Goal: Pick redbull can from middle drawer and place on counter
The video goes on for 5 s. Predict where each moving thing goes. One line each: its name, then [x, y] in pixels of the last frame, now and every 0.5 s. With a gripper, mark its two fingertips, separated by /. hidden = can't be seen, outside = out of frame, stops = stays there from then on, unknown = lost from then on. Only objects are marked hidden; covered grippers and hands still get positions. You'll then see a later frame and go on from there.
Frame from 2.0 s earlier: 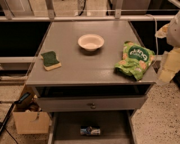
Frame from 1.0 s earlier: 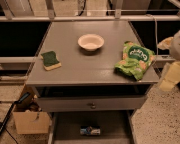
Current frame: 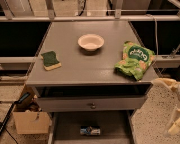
robot gripper: [152, 82]/[165, 135] [150, 82]/[161, 135] [143, 94]/[148, 139] [134, 111]/[135, 143] [128, 118]/[128, 143] [122, 122]/[122, 143] [114, 127]/[112, 143] [108, 126]/[105, 143] [104, 123]/[100, 143] [101, 119]/[95, 143] [98, 120]/[92, 141]

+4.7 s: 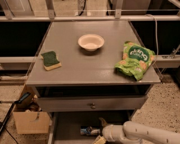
blue and silver redbull can: [90, 131] [90, 131] [89, 131] [89, 132] [89, 132] [89, 132] [90, 132] [95, 136] [102, 140] [101, 137] [100, 124]
robot gripper: [100, 118]/[93, 143] [97, 121]/[92, 140] [95, 124]/[91, 137] [94, 126]/[90, 135] [93, 127]/[90, 135] [94, 126]/[91, 135] [95, 126]/[92, 136] [100, 130]/[98, 142] [108, 134]/[106, 143] [106, 130]/[104, 142] [104, 116]/[103, 130]

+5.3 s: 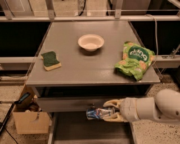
blue and silver redbull can: [100, 113] [105, 109] [104, 111] [105, 108] [108, 103] [106, 97] [104, 89] [104, 82] [104, 76] [104, 68] [101, 57]
robot gripper: [103, 105]/[103, 118] [108, 100]/[108, 114] [107, 103]/[107, 117] [107, 100]/[107, 115] [109, 94]/[110, 110] [107, 87]/[107, 103] [106, 78]/[106, 95] [106, 71]/[107, 89] [106, 63]/[107, 82] [106, 56]/[107, 73] [102, 46]/[105, 60]

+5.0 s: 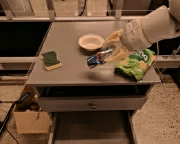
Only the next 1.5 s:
blue and silver redbull can: [101, 57] [100, 56] [95, 64] [95, 64]
robot gripper: [102, 46]/[105, 60] [102, 46]/[103, 59] [99, 55]/[99, 67] [99, 55]/[99, 67]

